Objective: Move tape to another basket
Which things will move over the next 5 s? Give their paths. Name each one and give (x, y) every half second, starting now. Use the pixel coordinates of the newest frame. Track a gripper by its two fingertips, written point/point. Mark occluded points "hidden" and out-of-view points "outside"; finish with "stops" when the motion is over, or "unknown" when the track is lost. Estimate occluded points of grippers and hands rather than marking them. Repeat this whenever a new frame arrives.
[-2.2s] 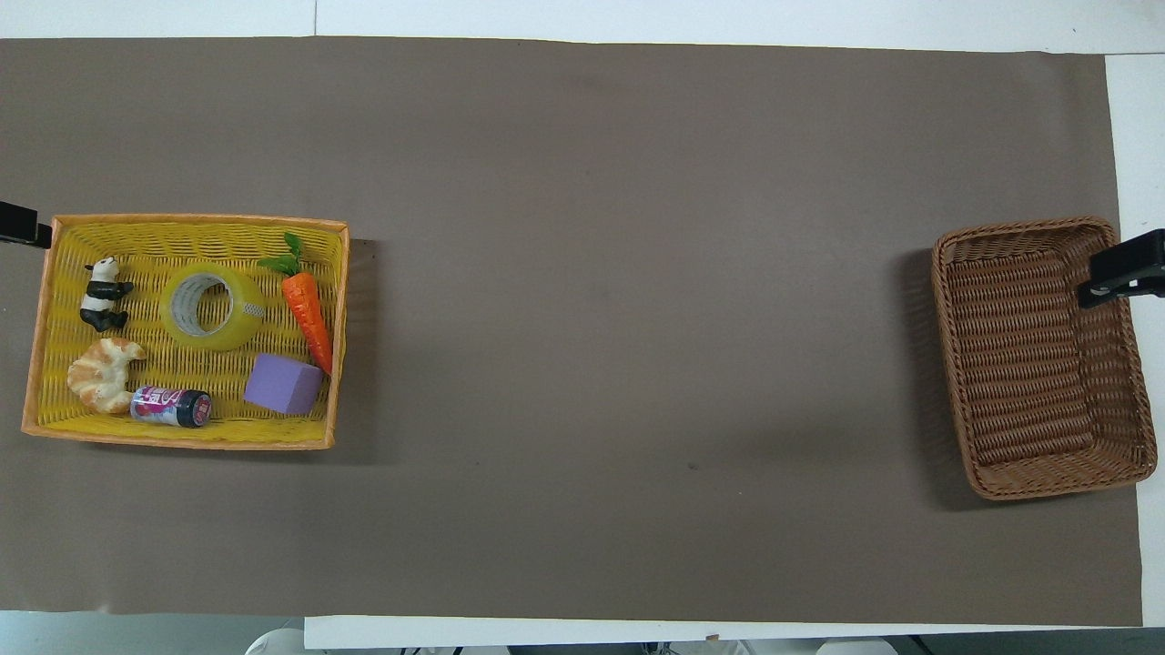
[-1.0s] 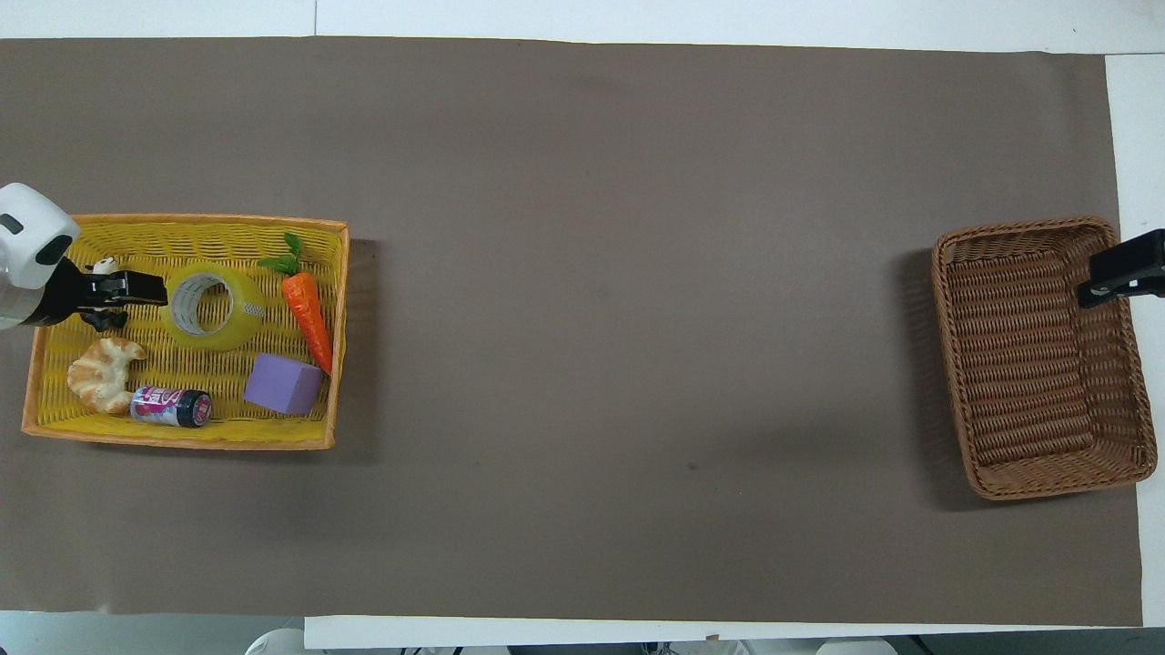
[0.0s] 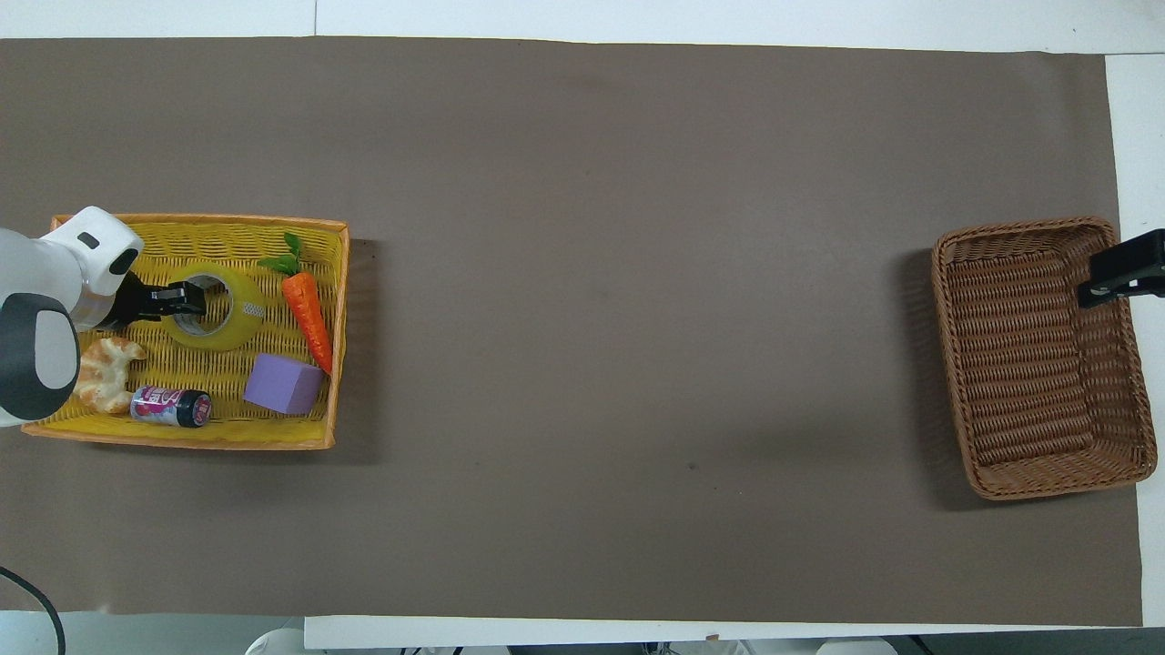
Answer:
yellow tape roll: (213, 307) (213, 307) (213, 307) (212, 312) (191, 299) (257, 283) (404, 276) (480, 240) stops
robot's left gripper: (197, 305)/(154, 311) (203, 319)/(168, 325) (205, 321)/(169, 326) (194, 323)/(178, 326) (181, 316)/(166, 319) (191, 284)/(173, 287) (382, 293)/(365, 298) (454, 258)/(438, 266) stops
robot's right gripper: outside/(1086, 297) outside/(1086, 297) outside/(1086, 297) outside/(1086, 297) outside/(1086, 297) outside/(1086, 297) outside/(1086, 297) outside/(1087, 297) (1082, 288)/(1001, 278) (885, 246)/(844, 236) (692, 212)/(652, 197)

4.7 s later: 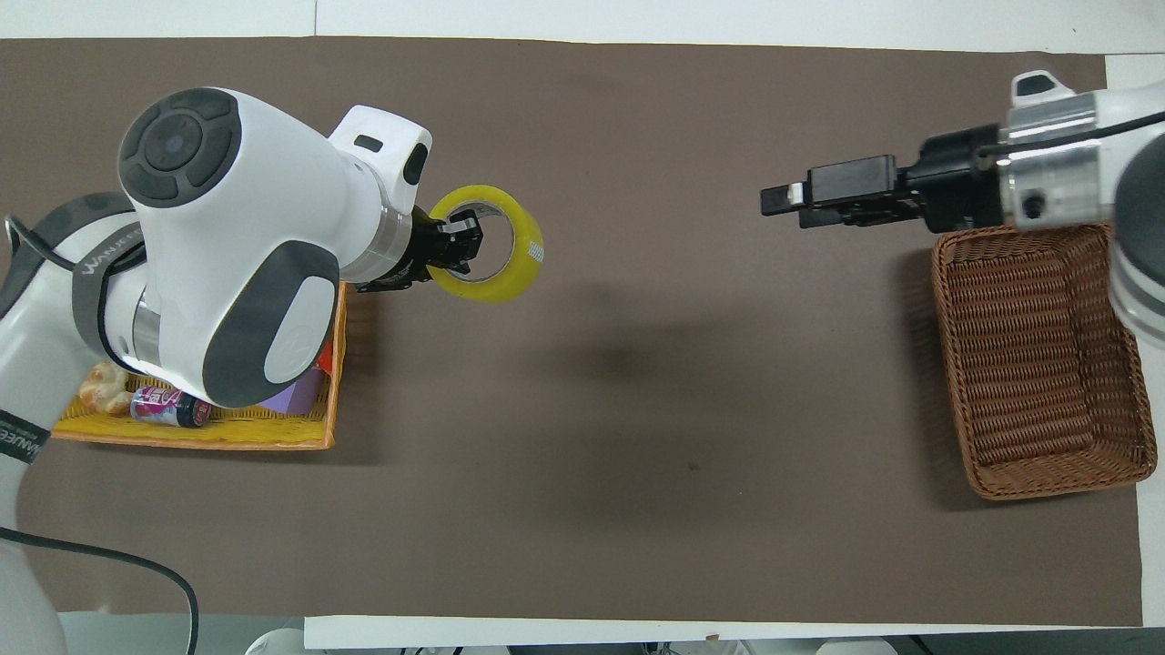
yellow tape roll: (484, 244) (483, 243) (479, 241) (477, 240) (477, 240) (475, 240) (475, 240) (477, 240) (499, 235) (715, 221) (998, 304)
robot's left gripper: (458, 263)/(442, 271) (458, 263)/(442, 271) (454, 262)/(438, 270) (452, 261)/(436, 269) (452, 261)/(436, 268) (451, 260)/(434, 268) (450, 261)/(434, 269) (462, 241)/(410, 266) (343, 210)/(263, 254) (133, 200)/(52, 240) outside
robot's right gripper: (812, 221)/(777, 208) (648, 214)/(611, 193) (577, 236)/(535, 213) (548, 256)/(507, 230) (538, 264)/(495, 240) (530, 261)/(496, 242) (522, 259)/(497, 245) (525, 260)/(500, 246) (542, 255)/(519, 240) (750, 234)/(739, 221) (1024, 307)/(1020, 303)

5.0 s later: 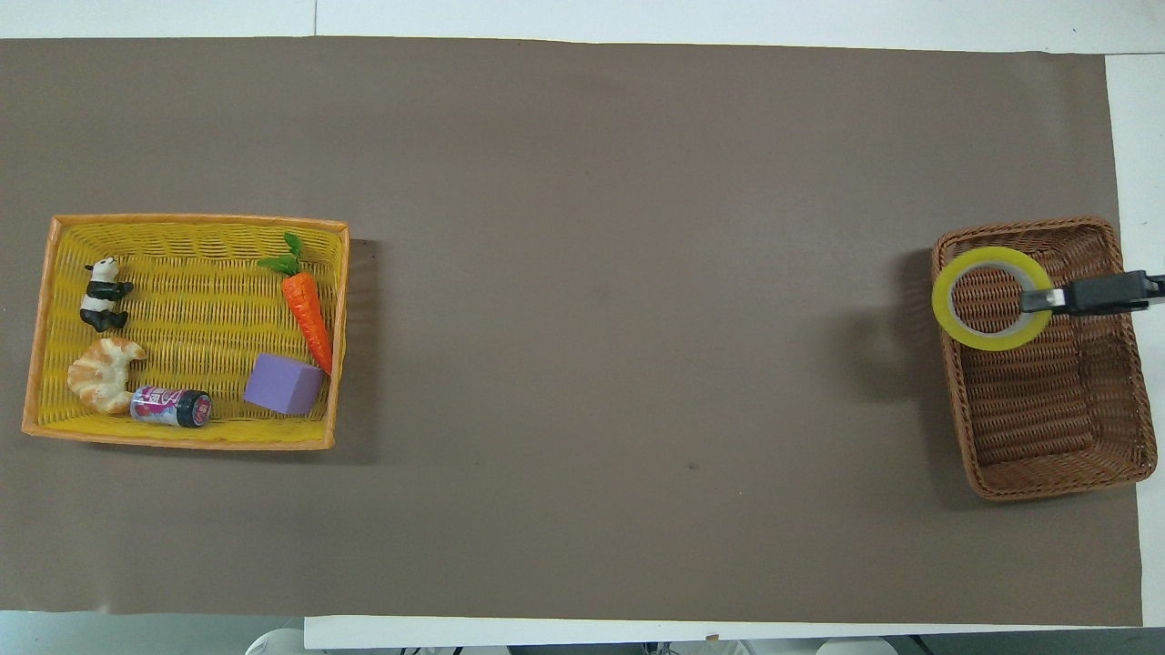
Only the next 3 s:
yellow tape roll: (992, 298) (1052, 355) (1028, 364) (1022, 372) (1034, 367) stops
robot's left gripper: outside outside outside (15, 220)/outside (40, 229)/outside (23, 228)/outside (29, 232)/outside
robot's right gripper: (1003, 299)/(998, 293) (1084, 358)/(1081, 358) (1061, 363)/(1055, 365) (1052, 372)/(1045, 375) (1116, 341)/(1089, 354) outside/(1111, 297) outside/(1093, 289)

